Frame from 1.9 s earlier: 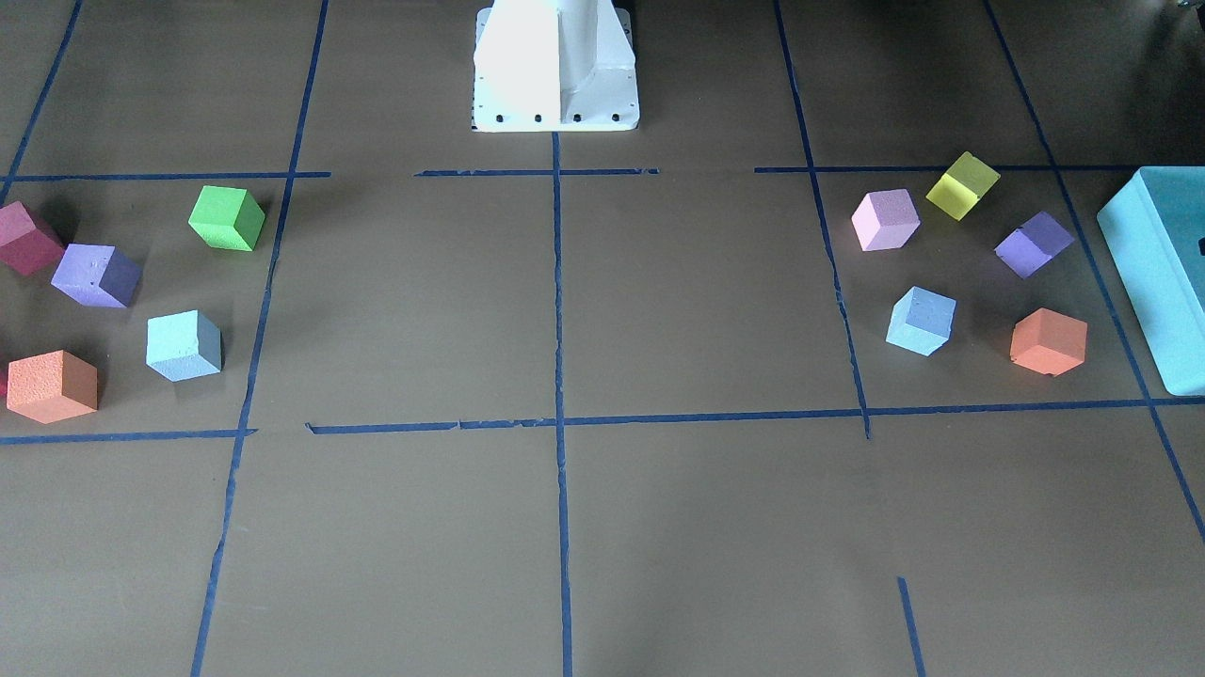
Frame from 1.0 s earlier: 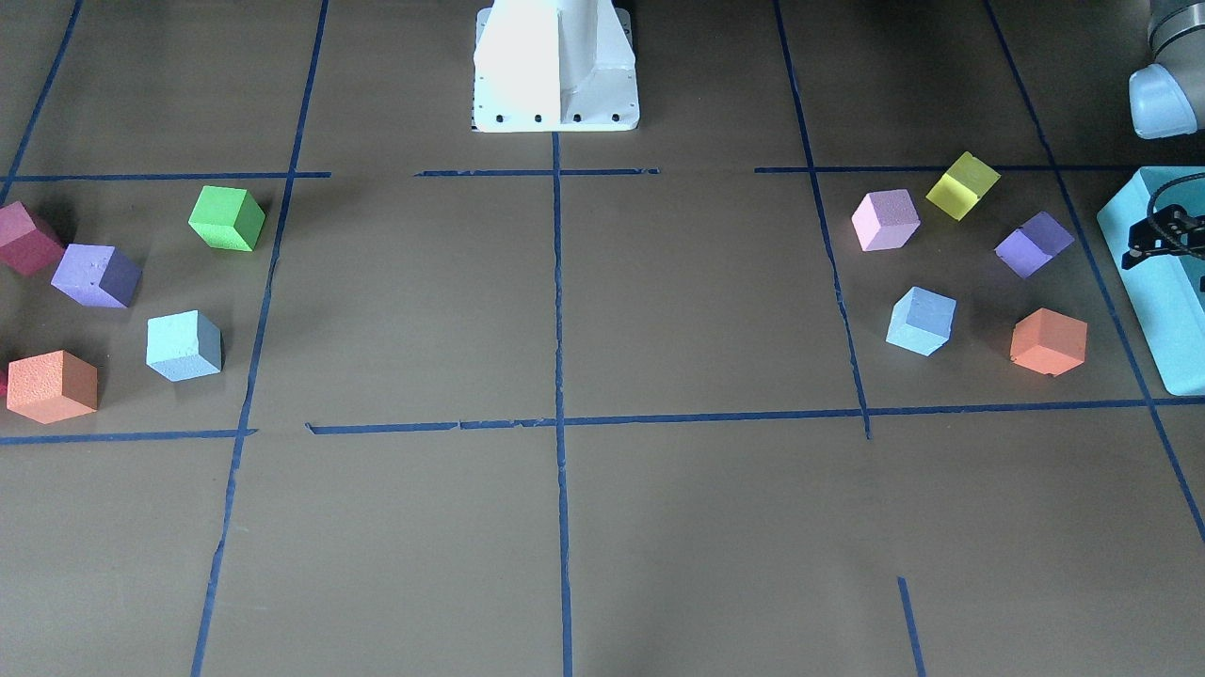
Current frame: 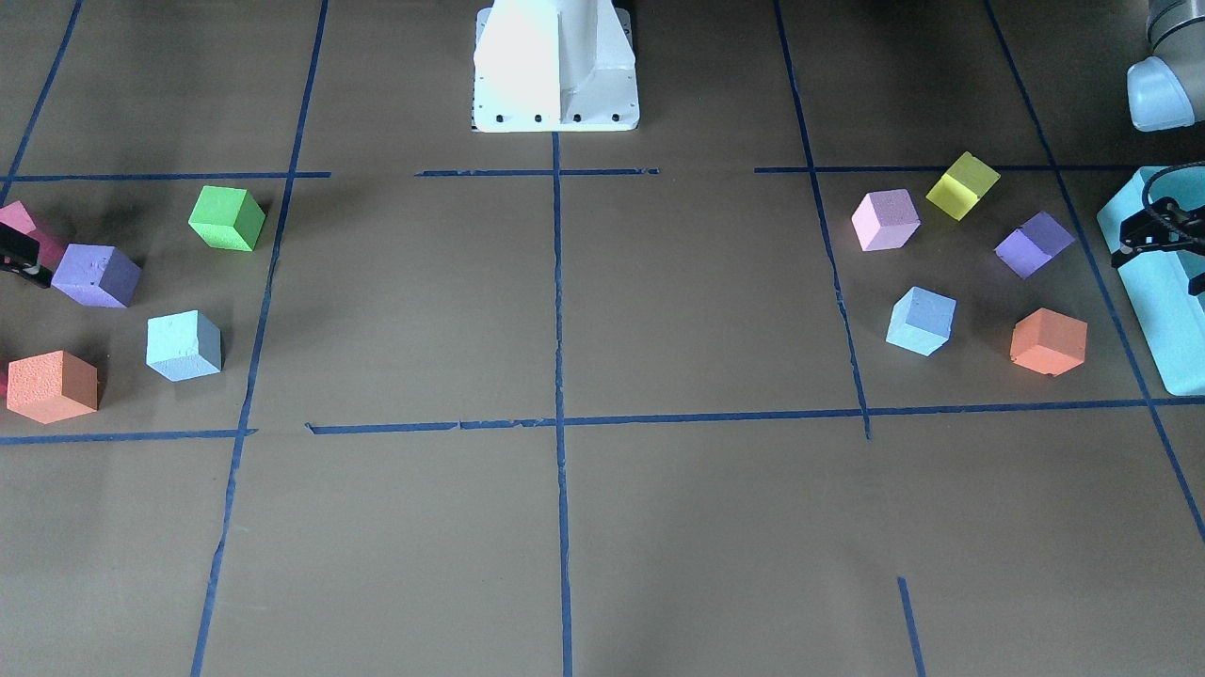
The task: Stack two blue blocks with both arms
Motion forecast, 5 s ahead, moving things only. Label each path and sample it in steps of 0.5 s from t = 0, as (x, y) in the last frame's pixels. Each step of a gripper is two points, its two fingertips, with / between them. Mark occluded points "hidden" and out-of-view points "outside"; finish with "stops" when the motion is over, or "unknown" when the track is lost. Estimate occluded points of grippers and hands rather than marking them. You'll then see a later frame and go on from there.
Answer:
light blue block: (183, 344) (183, 344) (183, 344) (183, 344) (183, 344) (316, 332) (469, 319) (565, 309) (574, 307) stops
robot's left gripper: (1188, 288)/(1118, 263) (1182, 286)/(1111, 263) (1181, 285)/(1110, 262) (1181, 284)/(1109, 260) (1180, 282)/(1108, 258) (1179, 281)/(1107, 258) (1177, 280)/(1105, 257) (1176, 280)/(1104, 256) (1164, 282)/(1092, 258) (1025, 315)/(959, 286) (970, 322)/(910, 290)
robot's right gripper: (35, 281)/outside (135, 304)/(62, 317) (204, 327)/(133, 340) (210, 349)/(138, 360) (214, 351)/(149, 361) (312, 342)/(269, 347) (525, 319)/(484, 316) (592, 323)/(553, 317) (609, 315)/(551, 308) (558, 283)/(489, 282) (494, 277)/(424, 281)

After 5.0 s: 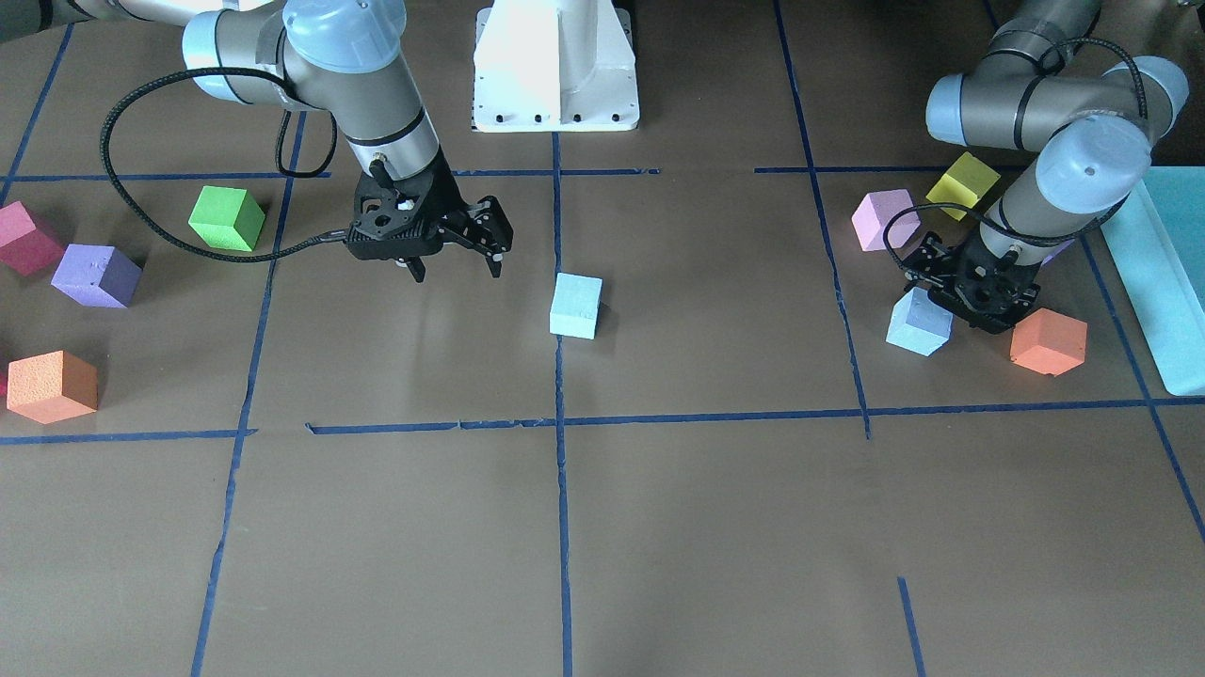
light blue block: (921, 320) (921, 320) (919, 321) (899, 323) (807, 314) (699, 298) (642, 290) (585, 282) stops
robot's left gripper: (971, 321)/(910, 289) (960, 322)/(902, 291) (949, 334)/(894, 305) (925, 331)/(891, 313) (801, 316)/(765, 304) (651, 296)/(613, 285) (610, 287)/(574, 277) (595, 285)/(559, 276) (594, 290)/(558, 281) (601, 303)/(563, 294) (610, 298)/(544, 283)
robot's right gripper: (495, 276)/(425, 281) (489, 279)/(419, 283) (491, 278)/(421, 282) (491, 280)/(421, 283) (434, 285)/(364, 288) (375, 299)/(306, 303) (365, 303)/(295, 307) stops

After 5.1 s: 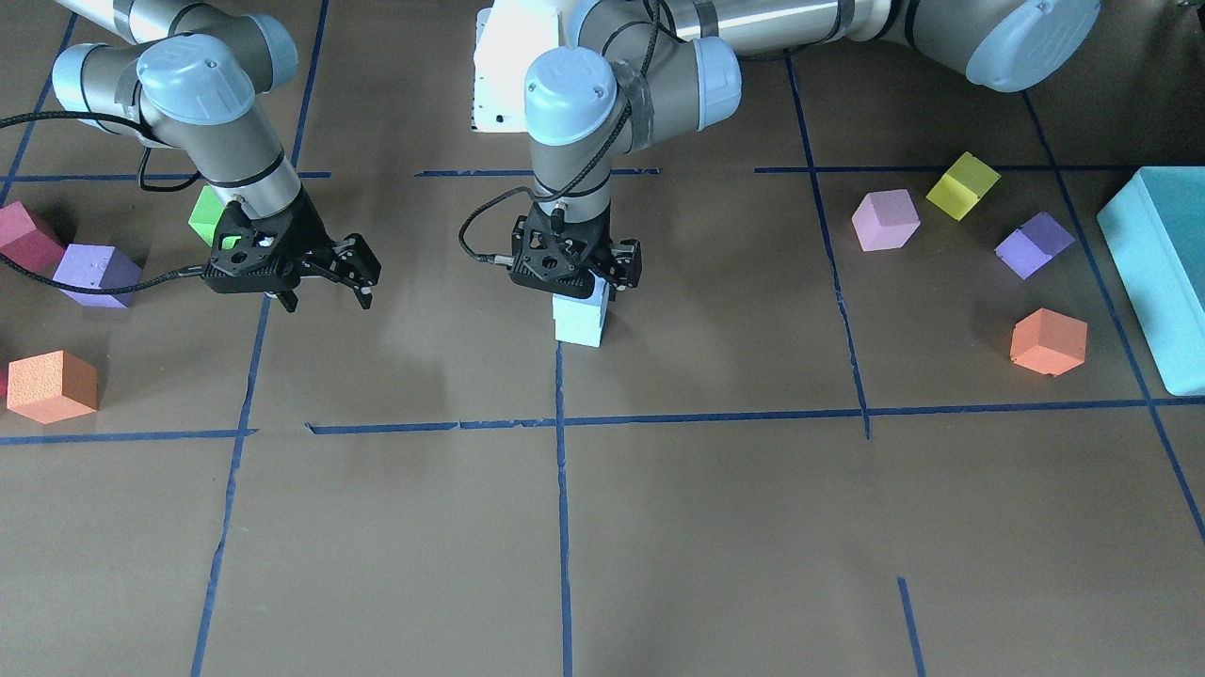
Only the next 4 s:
robot's left gripper: (609, 295)/(543, 279) (652, 280)/(577, 263) (882, 273)/(802, 242) (1164, 296)/(1077, 261) outside outside outside stops
robot's right gripper: (364, 309)/(294, 311) (326, 313)/(255, 316) (97, 313)/(16, 322) outside outside outside stops

